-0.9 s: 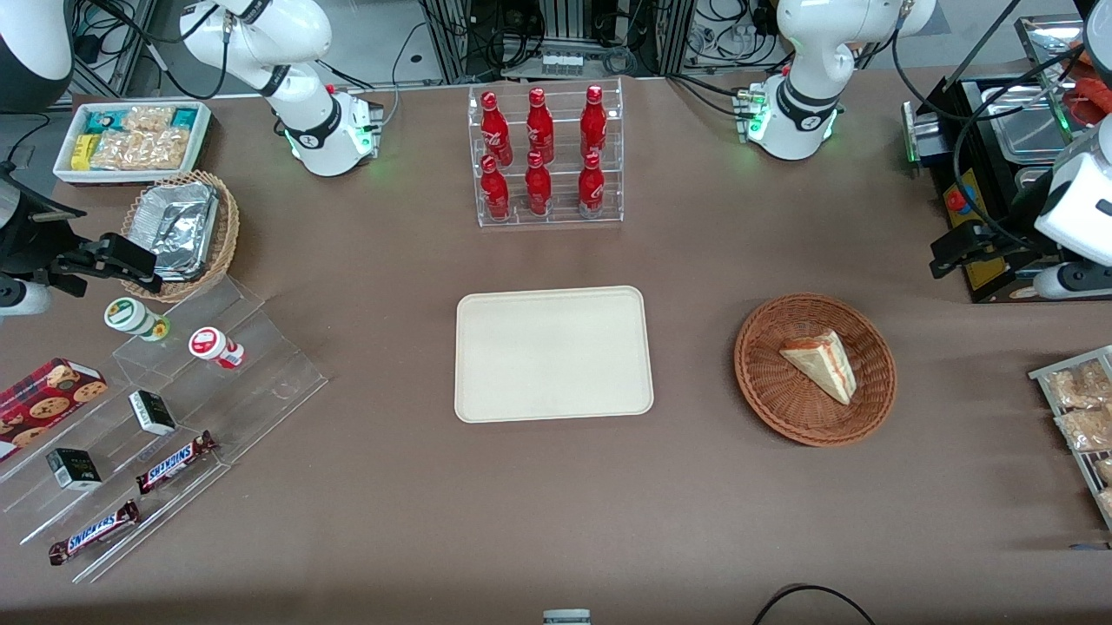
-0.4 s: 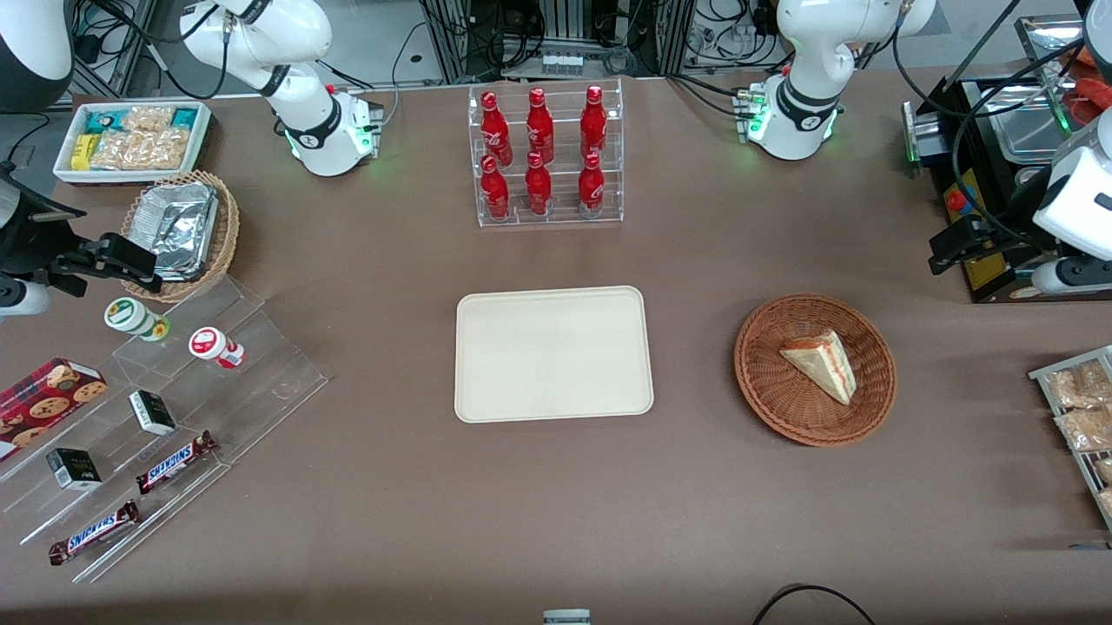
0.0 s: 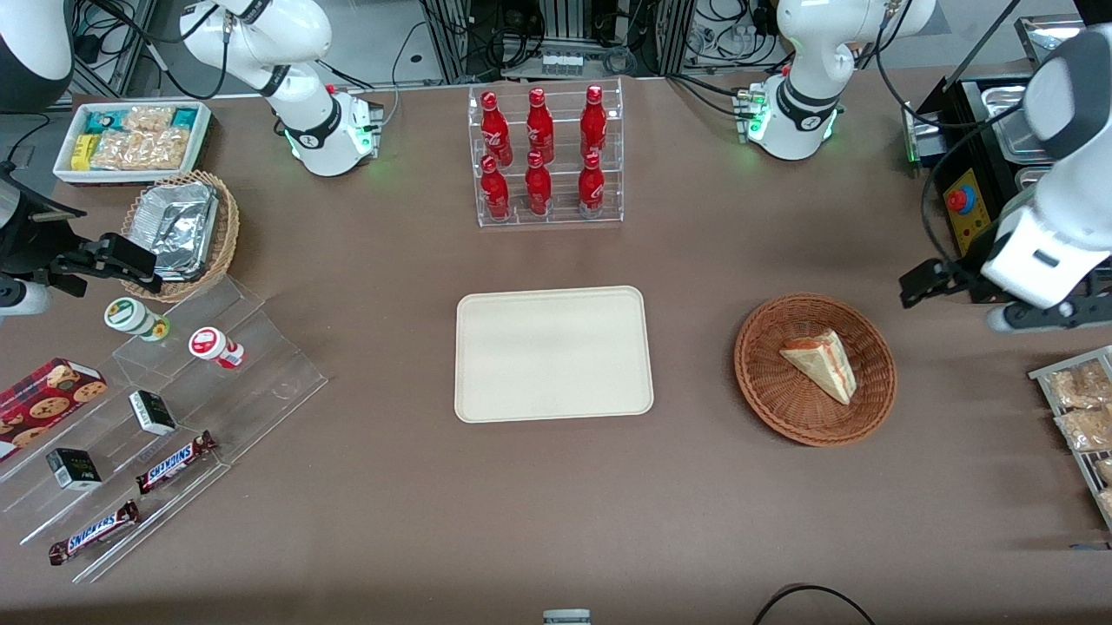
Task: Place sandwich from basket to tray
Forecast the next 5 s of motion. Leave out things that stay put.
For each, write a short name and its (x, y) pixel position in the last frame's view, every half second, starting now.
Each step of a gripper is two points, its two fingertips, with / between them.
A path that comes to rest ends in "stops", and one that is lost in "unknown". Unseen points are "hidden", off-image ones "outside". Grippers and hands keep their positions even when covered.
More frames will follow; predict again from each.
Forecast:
triangular sandwich: (824, 365) (824, 365) (824, 365) (824, 365) (824, 365) (824, 365) (831, 367) (793, 365) (682, 361) (605, 357) (562, 354)
gripper: (906, 303)/(971, 296) (868, 341)/(919, 324) (834, 354)/(872, 327) (820, 356)/(856, 330) (810, 363)/(845, 337) (810, 362)/(832, 346) (825, 364)/(832, 359) (809, 346)/(819, 341) (670, 332)/(680, 330) (593, 332)/(603, 332) (557, 333)/(567, 334)

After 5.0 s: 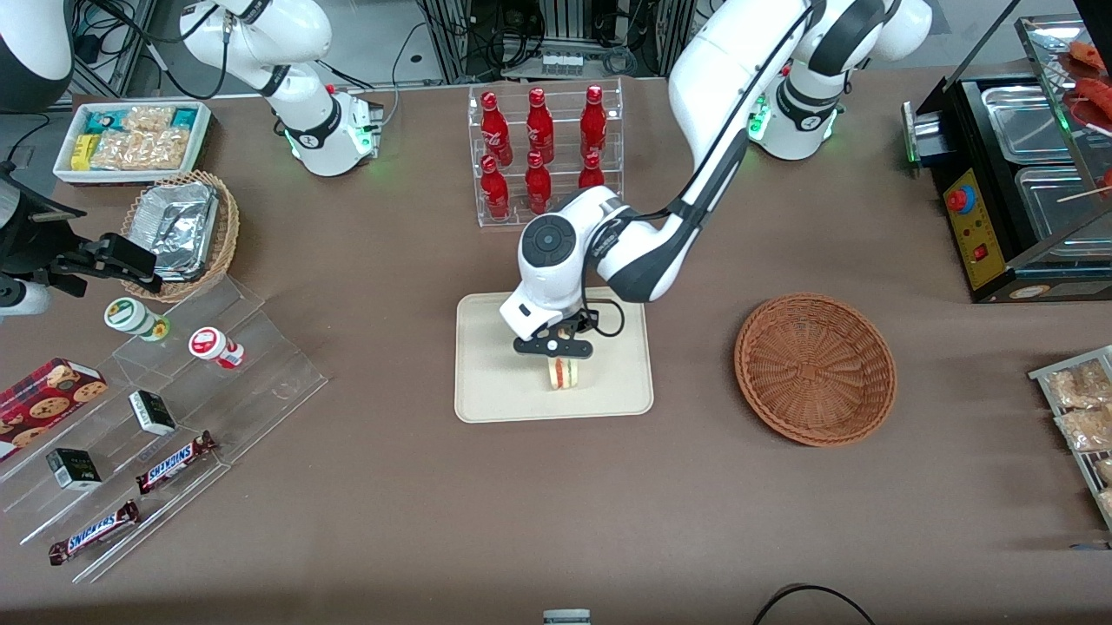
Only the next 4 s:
gripper: (557, 333)/(567, 334) (552, 335)/(566, 336) (529, 336)/(573, 338) (575, 350)/(629, 343) (696, 339)/(759, 324) (827, 321)/(896, 314) (912, 268)/(985, 270) (904, 262)/(976, 265) (910, 270)/(984, 273)

